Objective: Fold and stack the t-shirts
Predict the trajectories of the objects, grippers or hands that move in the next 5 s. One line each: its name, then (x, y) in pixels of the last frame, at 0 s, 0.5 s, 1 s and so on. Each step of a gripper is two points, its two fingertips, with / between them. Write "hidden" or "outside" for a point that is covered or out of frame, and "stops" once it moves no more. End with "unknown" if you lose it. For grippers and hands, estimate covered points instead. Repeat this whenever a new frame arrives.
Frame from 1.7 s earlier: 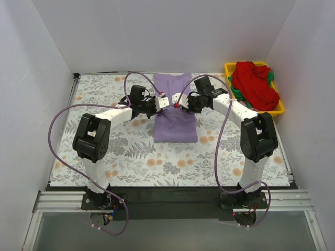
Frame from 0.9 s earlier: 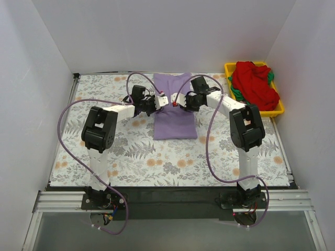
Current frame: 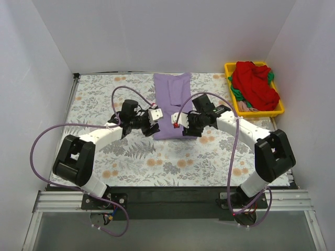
purple t-shirt: (174, 107) (174, 107) (174, 107) (173, 103) (172, 109) (173, 135) (173, 136) (172, 136) (170, 149) (170, 154) (170, 154)
robot's left gripper: (157, 121)/(160, 130) (160, 132)/(162, 140) (160, 137)/(160, 139) (162, 128)/(162, 129) (160, 132)/(160, 133) (157, 140)/(157, 141) (158, 120)/(158, 121) (157, 127)/(157, 128) (155, 138)/(156, 143) (165, 139)/(166, 146) (168, 139)/(169, 146)
robot's right gripper: (189, 134)/(188, 124) (191, 143)/(191, 137) (190, 138)/(190, 138) (190, 127)/(190, 127) (193, 130)/(193, 130) (189, 137)/(189, 137) (189, 122)/(189, 122) (186, 128)/(186, 128) (184, 141)/(185, 137) (175, 133)/(175, 133) (170, 131)/(170, 131)

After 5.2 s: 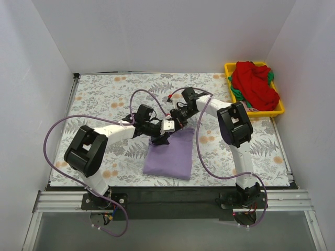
robot's left gripper: (170, 137)/(170, 144) (170, 142)/(170, 144) (172, 137)/(172, 138) (174, 125)/(174, 127) (170, 131)/(170, 132) (170, 131)/(170, 132) (170, 128)/(170, 129) (170, 124)/(170, 126) (164, 114)/(165, 120) (151, 110)/(158, 118) (150, 124)/(158, 127)
robot's right gripper: (170, 133)/(170, 133) (170, 136)/(170, 136) (169, 138)/(169, 138) (169, 139)/(169, 139) (170, 138)/(170, 138) (169, 132)/(169, 132) (167, 136)/(167, 136) (167, 137)/(167, 137) (169, 126)/(170, 125) (184, 118)/(188, 112) (188, 128)/(191, 124)

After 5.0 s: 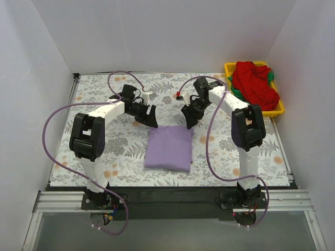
purple t-shirt: (170, 149) (170, 149) (170, 145) (172, 135) (173, 134) (173, 134) (173, 135) (173, 135) (173, 134) (130, 116) (110, 113)
robot's left gripper: (151, 123)/(158, 126) (150, 127)/(155, 129) (151, 122)/(152, 122) (152, 116)/(153, 116) (150, 116)/(157, 117) (165, 155)/(170, 151) (157, 151)/(161, 146) (159, 128)/(173, 131) (161, 133)/(176, 138) (120, 118)/(135, 120) (82, 114)/(96, 114)
robot's right gripper: (188, 128)/(191, 124) (190, 130)/(191, 129) (195, 127)/(195, 127) (194, 119)/(194, 119) (191, 123)/(197, 118) (176, 153)/(180, 153) (184, 152)/(187, 153) (204, 132)/(211, 130) (206, 134)/(215, 130) stops

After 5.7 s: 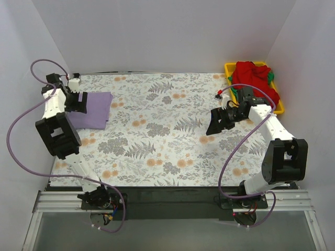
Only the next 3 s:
purple t-shirt: (90, 110) (90, 110) (90, 109) (91, 103) (93, 98) (94, 93) (95, 90)
robot's left gripper: (72, 111)/(87, 112) (77, 131)/(92, 132) (79, 133)/(94, 132) (80, 126)/(94, 123) (81, 116)/(95, 113) (82, 108)/(95, 105) (92, 107)/(106, 105)

